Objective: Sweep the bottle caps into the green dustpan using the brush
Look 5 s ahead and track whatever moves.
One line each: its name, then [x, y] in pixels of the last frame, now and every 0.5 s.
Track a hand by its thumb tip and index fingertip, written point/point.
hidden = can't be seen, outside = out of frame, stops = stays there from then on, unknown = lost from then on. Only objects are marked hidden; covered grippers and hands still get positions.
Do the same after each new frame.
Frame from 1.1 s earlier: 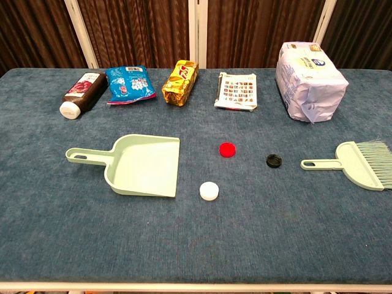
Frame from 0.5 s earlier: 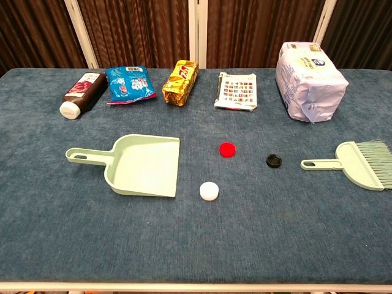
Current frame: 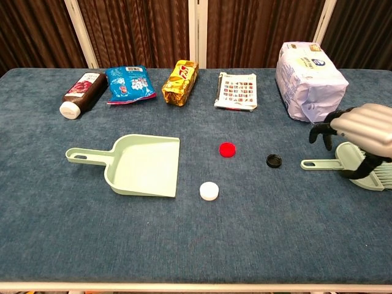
green hand brush: [361, 165] [361, 165] [361, 165] [364, 154] [364, 83] [363, 81] [361, 97] [352, 115] [320, 134] [253, 146] [199, 150]
left robot hand: outside outside outside outside [47, 161]/[66, 126] [77, 167]/[88, 143] [89, 168]/[96, 148] [93, 165]/[99, 147] [95, 158]/[101, 141] [97, 158]/[103, 141] [99, 162]/[105, 145]
right robot hand: [342, 173]/[312, 142] [331, 175]/[311, 154] [331, 173]/[317, 159] [334, 160]/[320, 146] [332, 83]/[322, 67] [332, 79]/[322, 62] [330, 95]/[320, 78] [321, 111]/[311, 95] [291, 125]/[281, 108] [229, 138]/[219, 121] [174, 141]/[164, 124]

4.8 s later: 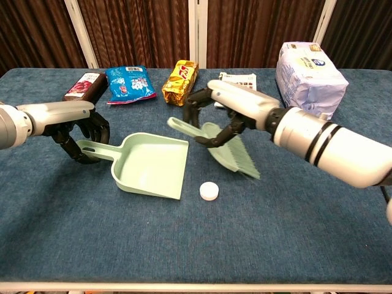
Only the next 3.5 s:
green dustpan: [145, 163] [145, 167] [144, 173] [145, 177] [151, 176] [154, 167] [155, 159] [156, 159]
green hand brush: [222, 147] [164, 155] [179, 167] [174, 170] [144, 153] [177, 132] [270, 140] [306, 162]
red bottle cap: hidden hidden hidden [178, 174] hidden hidden [152, 144] [156, 143]
black bottle cap: hidden hidden hidden hidden hidden [148, 173] [149, 163] [150, 162]
white bottle cap: [209, 191] [201, 197] [201, 197] [186, 198] [158, 196] [149, 185] [149, 176] [148, 175]
left robot hand: [99, 160]/[105, 144] [99, 164]/[106, 148] [98, 168]/[106, 151] [100, 171]/[108, 154] [105, 170]/[112, 153] [109, 161]/[116, 145] [106, 142]/[116, 126] [99, 131]/[111, 111]
right robot hand: [197, 139]/[187, 123] [139, 145]/[129, 126] [153, 156]/[144, 136] [146, 157]/[139, 136] [115, 138]/[109, 116] [151, 120]/[145, 100] [246, 131]/[232, 116] [282, 155]/[259, 140]

